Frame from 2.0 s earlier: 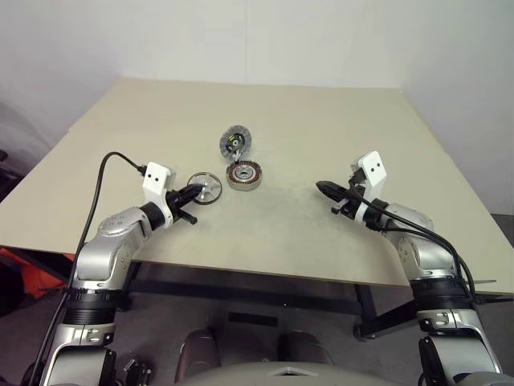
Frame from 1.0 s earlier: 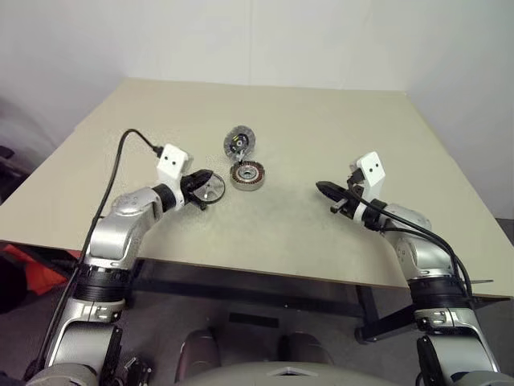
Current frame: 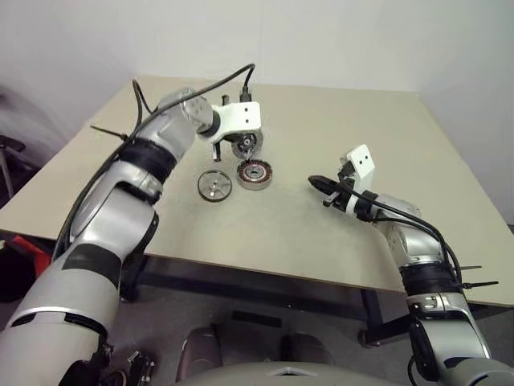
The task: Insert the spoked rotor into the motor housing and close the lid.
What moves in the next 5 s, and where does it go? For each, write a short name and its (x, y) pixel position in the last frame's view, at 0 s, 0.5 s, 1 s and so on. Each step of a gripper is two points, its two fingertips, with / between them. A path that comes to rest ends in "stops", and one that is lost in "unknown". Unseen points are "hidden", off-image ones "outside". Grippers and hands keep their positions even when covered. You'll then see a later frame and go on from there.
motor housing with copper coils: (255, 175) (256, 175) (258, 175) (260, 175) (260, 175) (260, 175) (260, 175) (260, 175) (259, 175) (274, 184) (292, 198)
round finned motor lid: (247, 142) (248, 141) (251, 141) (253, 141) (254, 141) (254, 141) (254, 141) (255, 142) (255, 144) (270, 152) (291, 162)
left gripper: (242, 137)/(246, 140) (243, 150)/(247, 155) (246, 163)/(245, 170) (251, 168)/(248, 178) (252, 172)/(247, 183) (253, 175)/(247, 186) (255, 177)/(249, 186) (254, 178)/(249, 185) (253, 179)/(250, 185) (266, 189)/(263, 195) (283, 202)/(279, 210)
right gripper: (308, 179)/(311, 176) (307, 176)/(310, 174) (308, 174)/(311, 172) (311, 170)/(315, 168) (316, 167)/(319, 165) (318, 168)/(321, 166) (319, 169)/(322, 166) (320, 168)/(323, 166) (321, 167)/(324, 165) stops

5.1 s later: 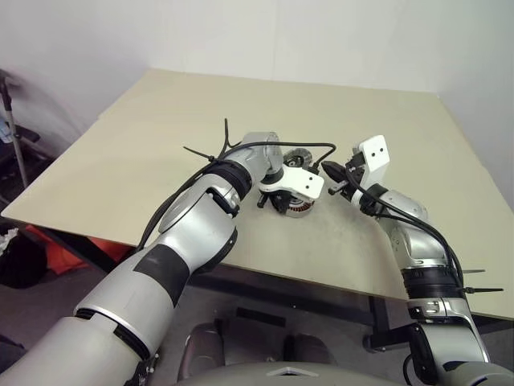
left gripper: (287, 205)/(283, 213) (297, 188)/(295, 203) (273, 150)/(277, 160) (210, 169)/(218, 173) (197, 176)/(205, 180) (205, 173)/(213, 178) (206, 171)/(214, 176) (205, 169)/(213, 175) (204, 168)/(212, 173) stops
right gripper: (320, 163)/(324, 161) (323, 163)/(326, 161) (340, 173)/(343, 171) (349, 186)/(355, 183) (350, 195)/(366, 189) (355, 201)/(370, 196) (348, 199)/(361, 194) (344, 196)/(353, 192) (339, 193)/(345, 190) (291, 186)/(296, 182) (285, 191)/(291, 187)

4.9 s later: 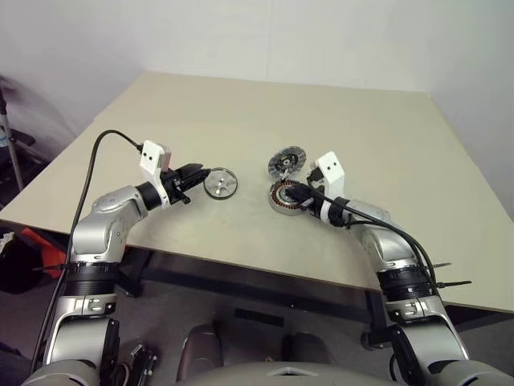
right gripper: (285, 191)/(291, 187) (284, 193)/(290, 189) (284, 191)/(289, 188) (280, 192)/(286, 188) (275, 194)/(288, 187) (274, 196)/(290, 187) (277, 194)/(288, 187) (281, 192)/(287, 187) stops

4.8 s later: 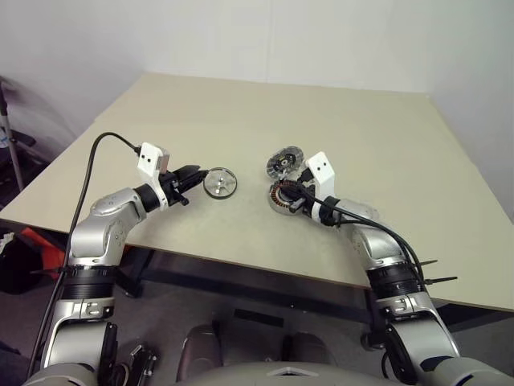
right gripper: (279, 189)/(284, 186) (285, 187)/(288, 184) (286, 183)/(289, 180) (287, 179)/(290, 176) (287, 175)/(290, 173) (286, 178)/(289, 175) (282, 188)/(285, 186) (288, 184)/(291, 182) (284, 191)/(288, 187) (293, 179)/(296, 176) (287, 191)/(290, 188)

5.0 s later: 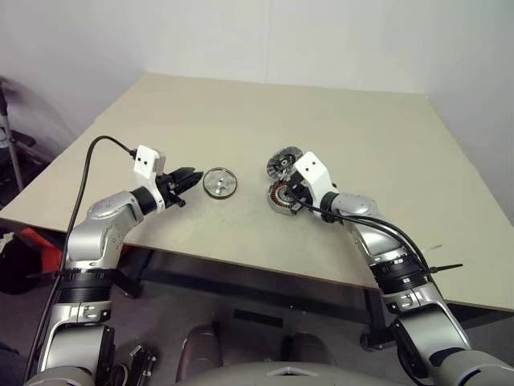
spoked metal rotor: (219, 183) (219, 183) (219, 183) (219, 183) (219, 183) (219, 183) (221, 182) (226, 179) (238, 181) (263, 195) (282, 193)
left gripper: (195, 169)/(203, 173) (195, 169)/(203, 173) (195, 169)/(203, 173) (195, 171)/(203, 175) (195, 181)/(202, 183) (199, 189)/(206, 191) (209, 188)/(214, 191) (217, 184)/(220, 187) (227, 187)/(230, 189) (250, 201)/(253, 204) (271, 196)/(274, 199)
right gripper: (287, 191)/(290, 188) (286, 192)/(290, 190) (286, 194)/(289, 191) (288, 187)/(292, 184) (299, 177)/(302, 175) (308, 172)/(311, 169) (309, 171)/(312, 169) (309, 171)/(312, 169) (313, 170)/(316, 168) (333, 166)/(336, 163) (342, 168)/(345, 166)

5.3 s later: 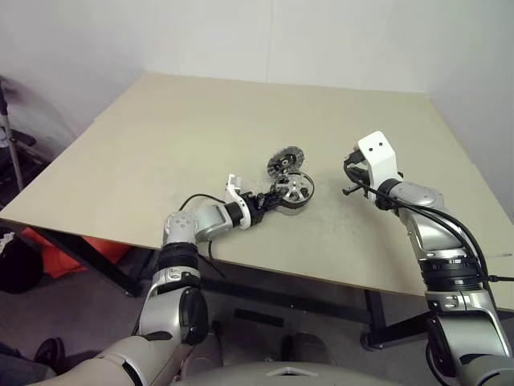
left gripper: (285, 190)/(288, 193) (282, 189)/(284, 192) (282, 190)/(285, 194) (278, 189)/(279, 197) (257, 193)/(253, 202) (238, 170)/(244, 172) (234, 173)/(246, 176) (233, 172)/(245, 175) (233, 170)/(246, 174) (229, 171)/(242, 175) (226, 170)/(240, 174)
right gripper: (346, 170)/(349, 168) (345, 169)/(349, 166) (344, 167)/(348, 164) (344, 166)/(347, 163) (333, 172)/(336, 170) (302, 190)/(305, 188) (285, 193)/(288, 190) (295, 183)/(298, 181) (302, 195)/(305, 191) (303, 199)/(306, 194) (304, 202)/(307, 197)

